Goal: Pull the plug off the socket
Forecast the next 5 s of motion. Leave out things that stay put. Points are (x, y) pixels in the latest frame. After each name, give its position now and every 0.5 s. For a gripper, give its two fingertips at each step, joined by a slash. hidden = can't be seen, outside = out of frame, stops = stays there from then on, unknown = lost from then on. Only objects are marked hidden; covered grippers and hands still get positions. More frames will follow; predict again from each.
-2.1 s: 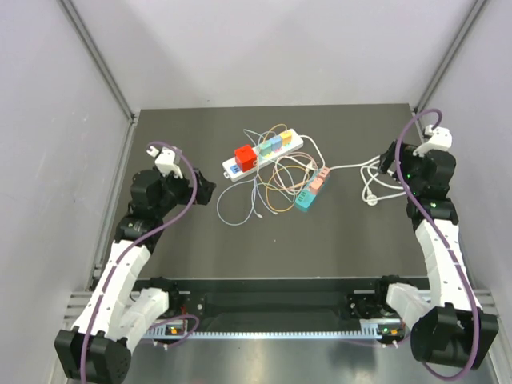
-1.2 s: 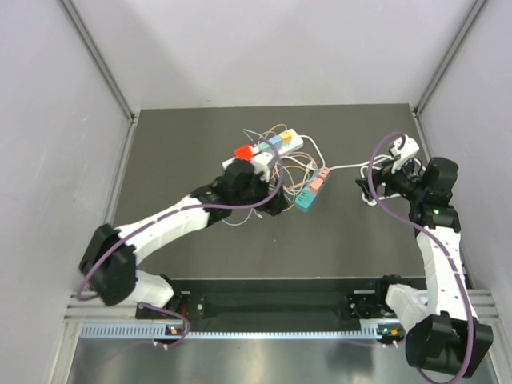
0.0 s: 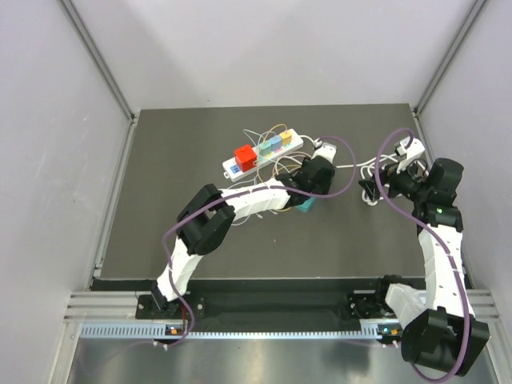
salmon pink charger plug: hidden hidden (311, 181) (307, 177) (311, 171) (317, 168) (324, 170) (331, 180) (324, 162) (311, 92) (233, 48)
dusty pink adapter plug: hidden hidden (314, 170) (309, 164) (312, 158) (318, 156) (331, 153) (351, 147) (348, 147) stops
teal power strip: (314, 190) (312, 192) (307, 195) (312, 186) (319, 180) (325, 177) (338, 172) (355, 167) stops
thin pink cable: (290, 174) hidden hidden (286, 171) (286, 171) (287, 171) (289, 172) (291, 173) (289, 172) (284, 164) (248, 158)
robot's left gripper: (311, 180)/(325, 186) (313, 185)/(320, 188) (305, 188)/(313, 190) (305, 180)/(312, 179) (310, 177)/(316, 174) (318, 173)/(325, 170) (320, 173)/(327, 170) (331, 184)/(338, 184) (326, 175)/(334, 179) (312, 91)/(322, 97) (235, 55)/(248, 57)
robot's right gripper: (361, 180)/(385, 167) (361, 180)/(385, 167) (353, 184)/(371, 173) (334, 188)/(346, 184) (317, 191)/(330, 190) (316, 192)/(327, 192) (322, 190)/(326, 191) (348, 181)/(352, 183) stops

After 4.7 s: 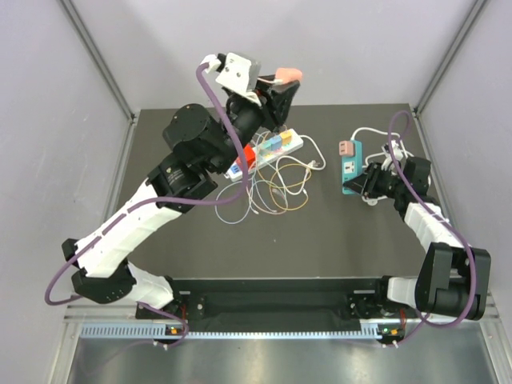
salmon pink charger plug: (289, 77) (184, 23) hidden hidden hidden hidden hidden hidden (168, 132) (168, 132) hidden
thin pink cable: (270, 162) (229, 154) (210, 150) (202, 146) (201, 146) (201, 156) (202, 174) (206, 182) stops
robot's left gripper: (285, 76)/(297, 81) (175, 33)/(188, 31) outside outside outside outside (142, 89)/(148, 83) (165, 123)/(170, 118) (160, 135)/(167, 126) (163, 125)/(174, 110) (185, 148)/(190, 132)

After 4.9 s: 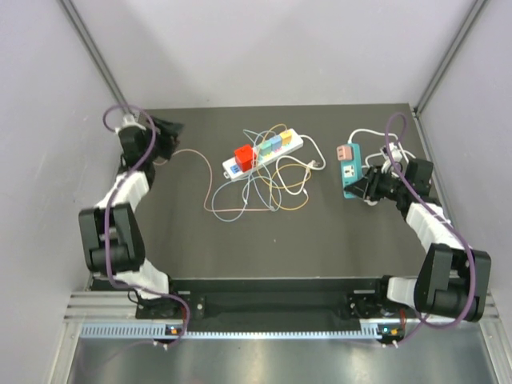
thin pink cable: (206, 178) (206, 178) (206, 178) (206, 178) (210, 173) (219, 176) (205, 143) (171, 151) (163, 154) (153, 159) (152, 160)
robot's left gripper: (180, 141)/(185, 124) (204, 191)/(207, 173) (228, 229)/(232, 206) (231, 224)/(234, 205) (245, 200)/(245, 200) (266, 193)/(266, 193) (231, 152)/(231, 152) (176, 139)/(176, 139) (168, 140)/(170, 136) (162, 155)/(168, 137) (158, 159)/(166, 138)

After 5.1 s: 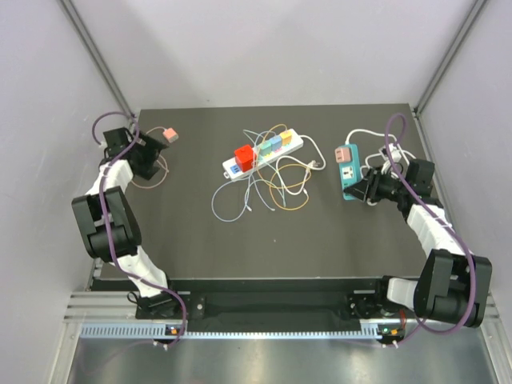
dusty pink adapter plug: (342, 154) (342, 154) (341, 156) (330, 162) (324, 165) (325, 164) (320, 171) (262, 155) (188, 142) (167, 144) (168, 147)
teal power strip: (350, 172) (350, 172) (348, 173) (339, 175) (334, 178) (336, 176) (352, 167) (351, 166) (347, 167) stops
robot's left gripper: (158, 168)/(167, 147) (151, 187)/(164, 166) (194, 184)/(207, 170) (258, 176)/(271, 174) (304, 172)/(321, 172) (322, 163)/(330, 163) (323, 165)/(329, 164) (267, 156)/(272, 154) (184, 141)/(186, 136) (164, 144)/(167, 139) (158, 145)/(163, 136)
robot's right gripper: (345, 189)/(349, 188) (345, 188)/(349, 188) (345, 190)/(349, 189) (338, 193)/(342, 191) (333, 196)/(337, 194) (334, 195)/(338, 192) (345, 186)/(351, 184) (348, 184)/(353, 182) (345, 185)/(350, 183) stops

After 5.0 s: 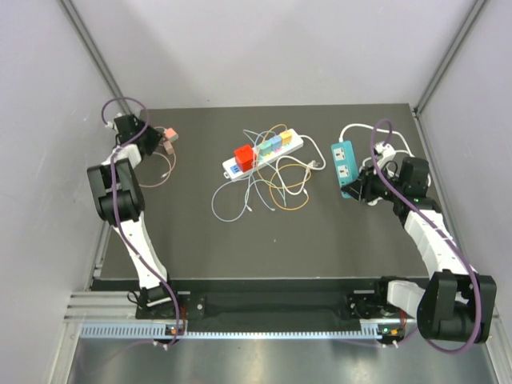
teal power strip: (346, 170) (349, 170) (362, 165) (368, 157) (367, 155) (363, 159) stops
robot's left gripper: (157, 144)/(163, 135) (151, 142)/(163, 124) (176, 155)/(187, 139) (192, 160)/(206, 151) (195, 184)/(210, 176) (195, 185)/(210, 178) (199, 189)/(213, 180) (210, 166)/(233, 163) (220, 150)/(244, 155) (226, 148)/(245, 161) (235, 152)/(251, 165)
robot's right gripper: (343, 187)/(348, 185) (345, 187)/(350, 185) (359, 182)/(364, 181) (363, 169)/(367, 170) (362, 166)/(366, 169) (362, 164)/(375, 169) (367, 159)/(382, 156) (333, 184)/(342, 167) (336, 191)/(346, 175) (340, 189)/(350, 174) (341, 189)/(351, 174)

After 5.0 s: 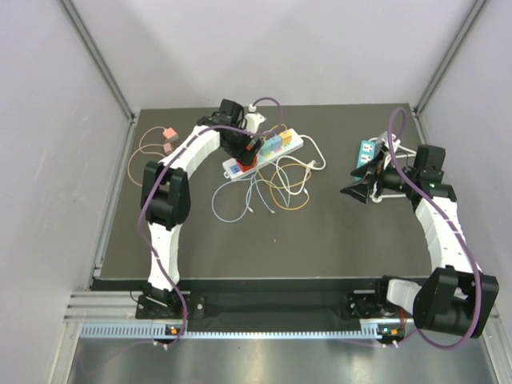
white power strip: (263, 156) (264, 156) (270, 158) (284, 168) (288, 177) (291, 182) stops
red cube plug: (246, 158) (249, 160) (257, 163) (269, 172) (272, 182) (275, 187) (282, 189) (285, 188) (284, 191) (283, 194) (280, 194)
robot's left gripper: (235, 152)/(251, 165) (240, 155)/(251, 167) (249, 160)/(263, 165) (265, 170)/(277, 170) (268, 183)/(280, 184) (271, 187)/(284, 193) (276, 189)/(290, 191) (280, 187)/(293, 187) (278, 189)/(291, 192) (276, 193)/(289, 197) (272, 191)/(286, 198)
robot's right gripper: (341, 189)/(351, 174) (342, 189)/(351, 174) (341, 187)/(350, 173) (328, 181)/(341, 182) (323, 175)/(334, 174) (323, 172)/(334, 175) (305, 173)/(314, 179) (301, 176)/(306, 181) stops

